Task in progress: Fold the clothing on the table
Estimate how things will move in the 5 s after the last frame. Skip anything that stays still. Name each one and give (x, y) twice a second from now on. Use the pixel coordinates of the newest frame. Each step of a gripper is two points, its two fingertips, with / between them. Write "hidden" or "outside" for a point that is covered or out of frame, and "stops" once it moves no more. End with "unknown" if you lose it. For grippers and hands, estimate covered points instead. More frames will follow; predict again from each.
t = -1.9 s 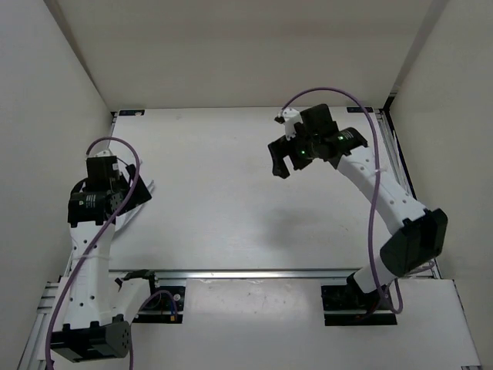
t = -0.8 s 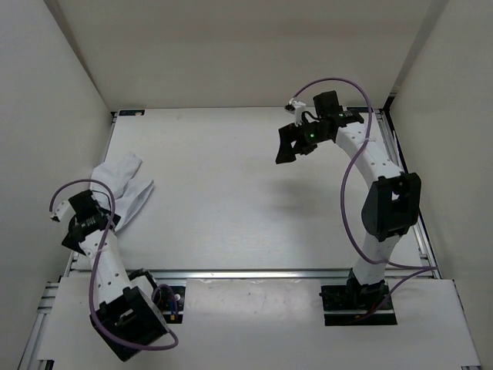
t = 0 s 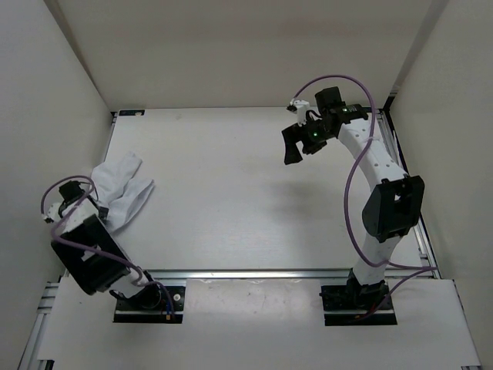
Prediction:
white cloth: (118, 193) (132, 180) (154, 178) (190, 191) (199, 196) (199, 197) (199, 197) (200, 196) (235, 173) (258, 175) (268, 120)
robot's left gripper: (94, 247)/(101, 224) (113, 225)/(113, 225) (195, 194)/(196, 193) (198, 219)/(204, 216) (175, 247)/(185, 237) (173, 256)/(182, 245) (179, 251)/(187, 239) (189, 243)/(190, 240) (196, 220)/(196, 220) (210, 199)/(210, 199) (220, 102)/(220, 102)
robot's right gripper: (286, 162)/(303, 152) (294, 155)/(311, 147) (269, 148)/(281, 140) (272, 165)/(283, 161) (247, 189)/(256, 185) (230, 191)/(238, 187) (230, 199)/(236, 197) (234, 199)/(234, 199) (266, 179)/(266, 179) (299, 179)/(299, 179) (303, 82)/(303, 82)

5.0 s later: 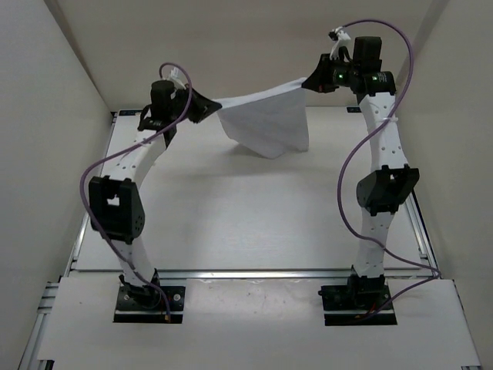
white cloth: (269, 119) (259, 136) (254, 165) (254, 195) (260, 175) (264, 171) (267, 170) stops
robot's left gripper: (219, 105)/(219, 105) (221, 98)/(221, 98) (213, 226)/(213, 226) (210, 223)/(210, 223) (219, 162)/(219, 162) (208, 160)/(220, 144) (232, 133)/(249, 124) (219, 158)/(238, 152) (225, 155)/(240, 151) (233, 150)/(242, 147) (237, 148)/(239, 147)
robot's right gripper: (302, 85)/(302, 85) (302, 93)/(302, 93) (300, 227)/(300, 227) (306, 220)/(306, 220) (310, 161)/(310, 161) (308, 140)/(324, 141) (305, 157)/(319, 156) (310, 156)/(323, 156) (315, 163)/(327, 163) (305, 157)/(316, 159) (305, 160)/(305, 161)

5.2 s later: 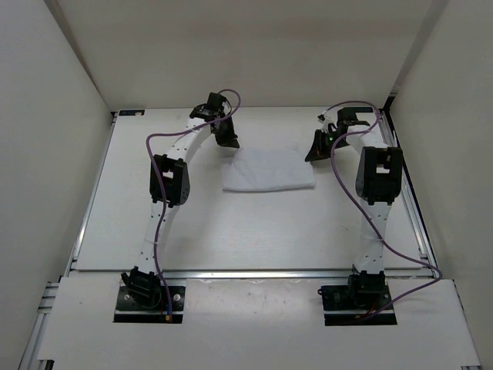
white cloth: (269, 169) (272, 171) (269, 172) (266, 169) (265, 175) (262, 184) stops
robot's left gripper: (238, 147)/(238, 147) (235, 151)/(235, 151) (231, 159)/(231, 159) (230, 148)/(230, 148) (225, 181)/(225, 181) (215, 184)/(215, 184) (216, 167)/(216, 167) (213, 177)/(213, 177) (197, 177)/(214, 166) (249, 173)/(269, 169) (251, 185)/(270, 179)
robot's right gripper: (307, 160)/(307, 160) (310, 148)/(310, 148) (300, 145)/(300, 145) (300, 134)/(300, 134) (299, 152)/(299, 152) (294, 157)/(294, 157) (292, 151)/(292, 151) (290, 153)/(290, 153) (292, 150)/(308, 146) (302, 173)/(314, 178) (299, 173)/(309, 183)

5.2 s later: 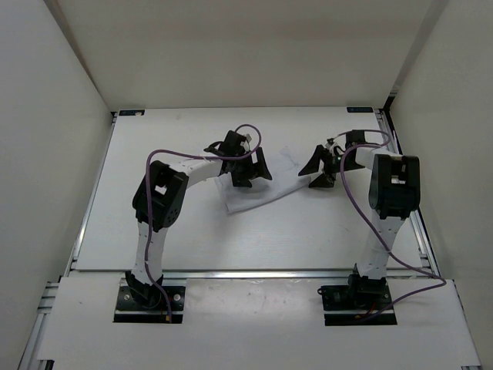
white cloth: (260, 181) (260, 182) (257, 185) (258, 186) (261, 185) (260, 184) (254, 186) (247, 191) (247, 192) (248, 196) (245, 201)
robot's left gripper: (252, 185)/(271, 179) (251, 187)/(269, 180) (250, 190)/(268, 183) (257, 187)/(257, 187) (264, 205)/(264, 205) (255, 204)/(255, 204) (230, 199)/(230, 199) (222, 209)/(222, 209) (212, 204)/(212, 204) (220, 204)/(220, 204) (218, 204)/(218, 204)
robot's right gripper: (299, 175)/(309, 185) (299, 177)/(308, 188) (295, 182)/(295, 182) (296, 180)/(296, 180) (296, 179)/(296, 179) (288, 175)/(288, 175) (283, 174)/(283, 174) (278, 190)/(278, 190) (260, 198)/(260, 198) (240, 198)/(240, 198) (225, 218)/(231, 197)

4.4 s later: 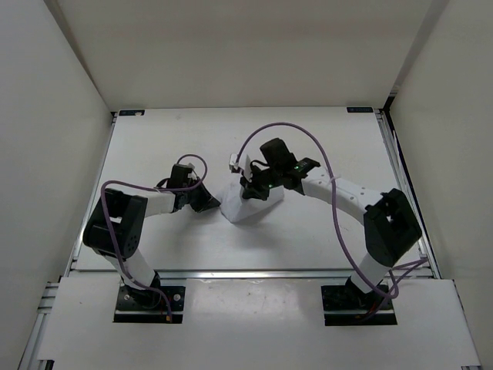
white cloth: (249, 196) (246, 200) (243, 202) (242, 201) (242, 201) (243, 200) (244, 199) (248, 198) (254, 193) (256, 199) (253, 228)
robot's left gripper: (219, 204)/(219, 204) (219, 204)/(219, 204) (210, 195)/(210, 195) (204, 201)/(206, 199) (212, 210)/(220, 192) (211, 205)/(222, 188) (201, 213)/(213, 196) (211, 201)/(221, 188) (227, 185)/(227, 185) (272, 195)/(272, 195) (237, 242)/(253, 238)
robot's right gripper: (243, 196)/(243, 196) (225, 220)/(228, 199) (265, 162)/(265, 162) (253, 191)/(264, 182) (261, 178)/(271, 170) (269, 177)/(279, 171) (269, 177)/(279, 171) (273, 177)/(283, 171) (276, 178)/(286, 172) (292, 173)/(305, 167) (290, 210)/(303, 201)

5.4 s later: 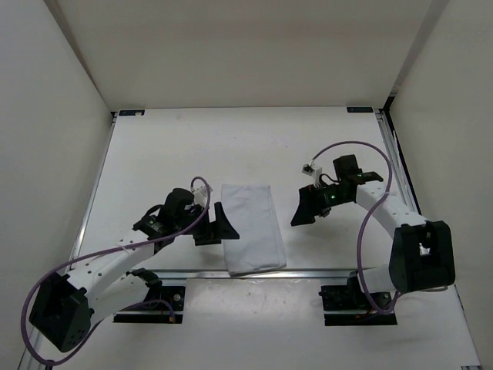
white cloth: (253, 230) (253, 230) (253, 230) (252, 229) (250, 225) (251, 219) (248, 208) (250, 197) (252, 193) stops
robot's left gripper: (222, 241)/(239, 236) (213, 269)/(230, 260) (224, 270)/(241, 258) (228, 269)/(245, 255) (241, 248)/(241, 248) (243, 237)/(243, 237) (240, 230)/(244, 224) (241, 208)/(243, 199) (245, 198)/(245, 174) (243, 199)/(246, 176) (236, 216)/(246, 200)
robot's right gripper: (291, 224)/(302, 217) (288, 242)/(298, 242) (289, 259)/(295, 260) (275, 256)/(284, 258) (280, 255)/(280, 255) (287, 238)/(287, 238) (279, 210)/(279, 210) (272, 197)/(272, 197) (271, 179)/(272, 179) (281, 163)/(288, 165) (261, 188)/(261, 188)

